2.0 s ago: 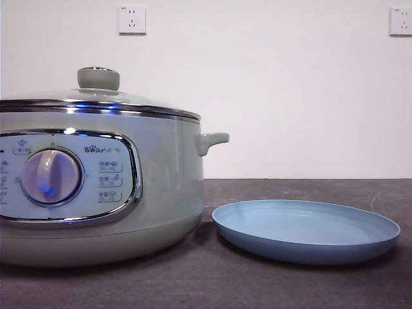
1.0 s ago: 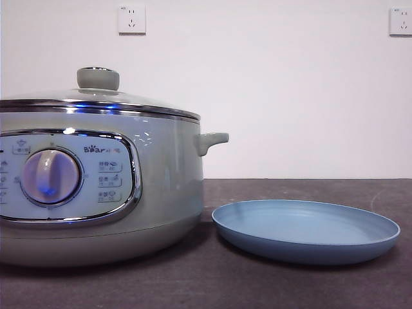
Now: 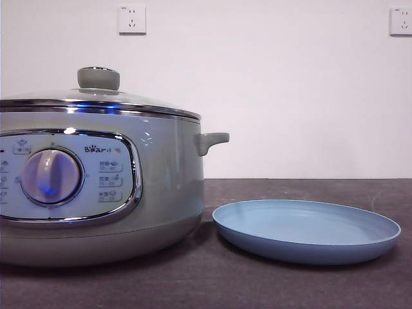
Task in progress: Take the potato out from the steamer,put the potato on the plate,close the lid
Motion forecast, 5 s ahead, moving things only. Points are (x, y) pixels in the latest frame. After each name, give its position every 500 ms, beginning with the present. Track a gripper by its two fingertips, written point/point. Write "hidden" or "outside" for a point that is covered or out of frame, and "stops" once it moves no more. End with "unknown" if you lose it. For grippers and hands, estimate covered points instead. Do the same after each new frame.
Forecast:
glass lid with grey knob: (99, 98) (99, 98) (99, 98) (99, 98) (99, 98) (98, 98) (92, 55) hidden hidden hidden hidden
left gripper: outside outside (65, 14)/(107, 9) (76, 68)/(119, 51) (75, 92)/(120, 89) (86, 87)/(120, 87) (81, 37)/(115, 38) outside outside outside outside

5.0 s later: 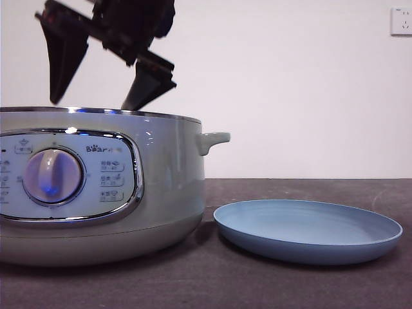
glass lid with grey knob: hidden hidden hidden hidden hidden hidden hidden hidden (97, 0) (104, 15) (100, 72)
brown potato: hidden hidden (131, 47) hidden hidden hidden (295, 165) (286, 216) (290, 211) (298, 215) (304, 216)
right gripper: (55, 102)/(124, 111) (67, 161)/(116, 164) (106, 49)/(148, 46) outside outside outside (270, 166)/(308, 161) (261, 209)/(299, 204) (259, 146)/(311, 152) (300, 30)/(356, 45) (334, 0)/(389, 6)

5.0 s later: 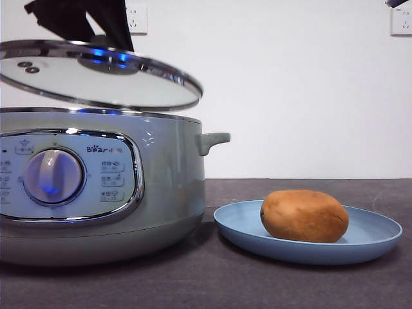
glass lid with grey knob: (100, 75) (101, 98) (87, 97) stops
pale green electric steamer: (98, 185) (99, 185) (89, 187) stops
left gripper: (97, 53)/(131, 57) (92, 82)/(126, 84) (75, 85)/(111, 86) (74, 81)/(114, 81) outside outside outside outside outside outside outside
right gripper: (335, 0)/(390, 6) (335, 0)/(390, 6) (335, 0)/(390, 6) (334, 0)/(390, 6) (324, 0)/(379, 2) outside outside outside outside outside outside

